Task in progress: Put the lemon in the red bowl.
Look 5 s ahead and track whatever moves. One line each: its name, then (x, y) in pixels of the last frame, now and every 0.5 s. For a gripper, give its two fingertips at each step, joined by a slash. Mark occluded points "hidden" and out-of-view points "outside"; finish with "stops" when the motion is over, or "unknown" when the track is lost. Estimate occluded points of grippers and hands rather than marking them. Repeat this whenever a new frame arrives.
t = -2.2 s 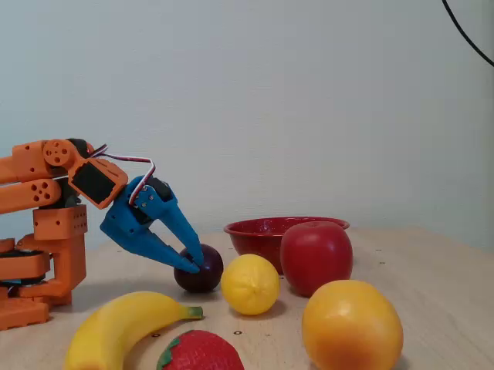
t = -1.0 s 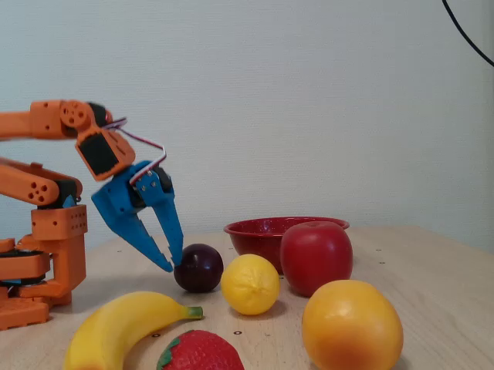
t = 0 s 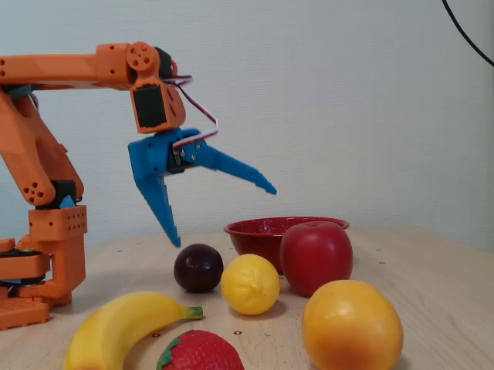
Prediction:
blue gripper: (178, 246)/(276, 193) (205, 271)/(313, 210) (212, 291)/(327, 244) (213, 294)/(328, 250) (213, 298)/(328, 257) (213, 300)/(324, 267) (210, 301)/(315, 279) (205, 303)/(306, 291) (200, 310)/(300, 305) (207, 313)/(307, 303) (207, 313)/(304, 305)

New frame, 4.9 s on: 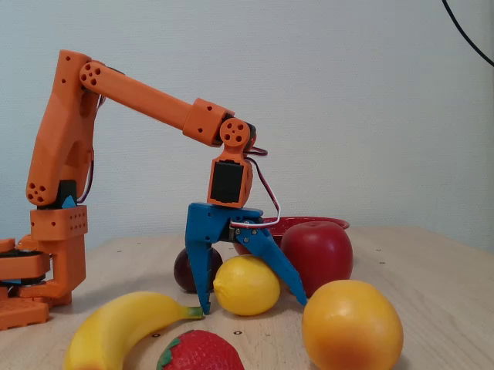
yellow lemon: (247, 285) (242, 285) (255, 284) (255, 284) (242, 242) (248, 188) (264, 149) (281, 166) (298, 198) (310, 224) (303, 233)
blue gripper: (207, 314)/(305, 304) (210, 312)/(298, 307) (222, 302)/(299, 298) (222, 304)/(299, 299) (208, 258)/(285, 261) (223, 208)/(286, 195) (252, 175)/(293, 140) (262, 188)/(299, 147) (268, 213)/(304, 171) (270, 231)/(303, 191) (257, 226)/(279, 198)

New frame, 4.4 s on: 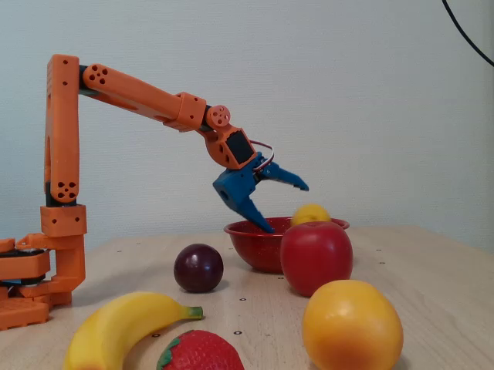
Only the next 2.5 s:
yellow lemon: (311, 223) (304, 231) (298, 240) (293, 247) stops
blue gripper: (272, 232)/(308, 190) (259, 227)/(284, 197) (246, 222)/(259, 204) (233, 222)/(237, 214) (218, 243)/(223, 234) (203, 263)/(209, 255)

